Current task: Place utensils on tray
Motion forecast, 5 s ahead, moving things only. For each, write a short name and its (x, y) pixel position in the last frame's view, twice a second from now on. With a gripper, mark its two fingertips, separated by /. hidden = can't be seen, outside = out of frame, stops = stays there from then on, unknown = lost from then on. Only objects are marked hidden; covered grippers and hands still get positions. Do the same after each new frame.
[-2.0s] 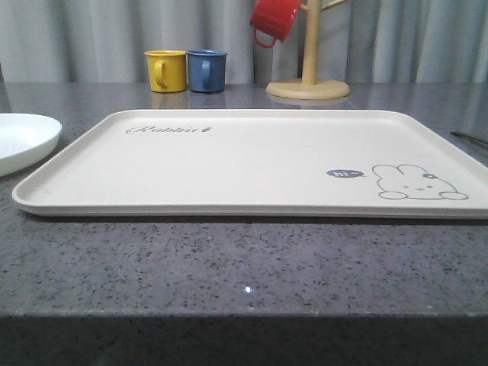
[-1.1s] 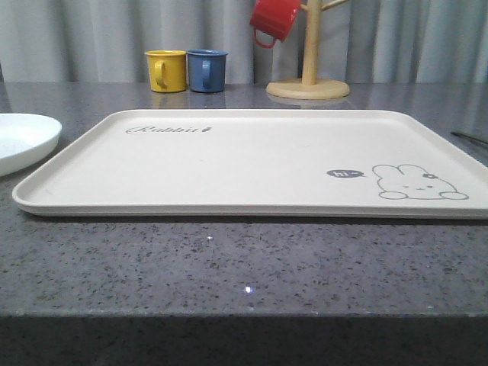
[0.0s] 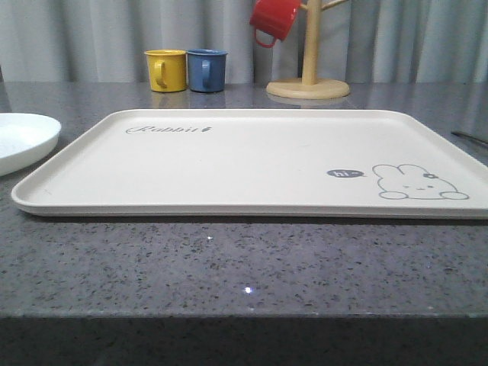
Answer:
white plate: (21, 142) (21, 142) (21, 142) (21, 142) (21, 142) (20, 141) (15, 139) (9, 126) (17, 69) (80, 38) (184, 121)
left gripper: outside outside outside outside outside outside outside outside outside (143, 34)/(129, 25) (237, 133)/(218, 118)

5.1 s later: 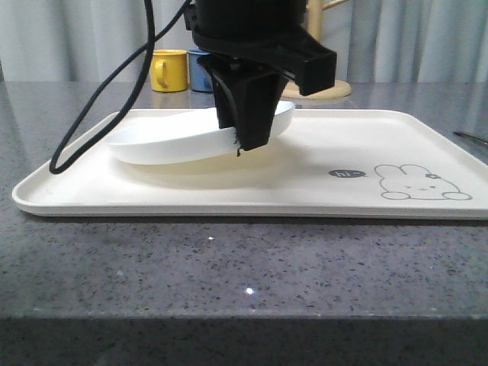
white plate: (200, 134) (194, 141) (188, 148) stops
left gripper: (252, 148)/(232, 133) (258, 155)/(227, 138) (264, 163)/(223, 143) (229, 123)/(197, 114) (192, 82)/(174, 82) outside outside outside outside outside outside

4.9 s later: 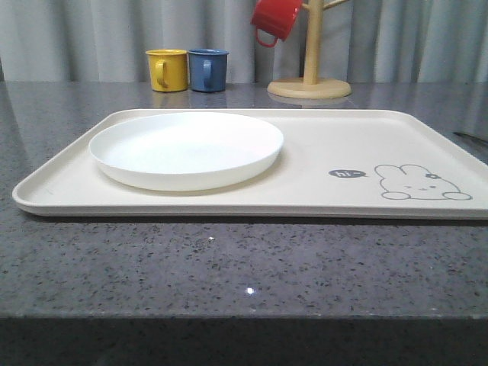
metal fork: (474, 139) (474, 139) (476, 125) (478, 100) (443, 63) (340, 129) (333, 152) (332, 157) stops
right gripper: outside (476, 156)/(486, 161) outside outside (419, 66)/(433, 70) (321, 123)/(332, 124) (318, 146)/(329, 146) (361, 116)/(384, 115) (414, 74)/(453, 70) outside outside

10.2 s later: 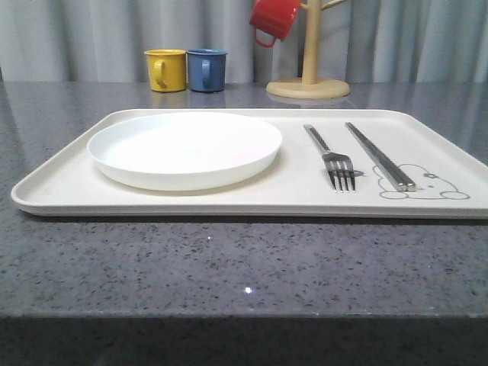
metal spoon: hidden hidden (451, 123) (439, 159) (436, 164) stops
right gripper: outside outside (423, 137)/(436, 139) (419, 152)/(432, 153) (401, 132)/(431, 133) outside outside outside outside outside outside

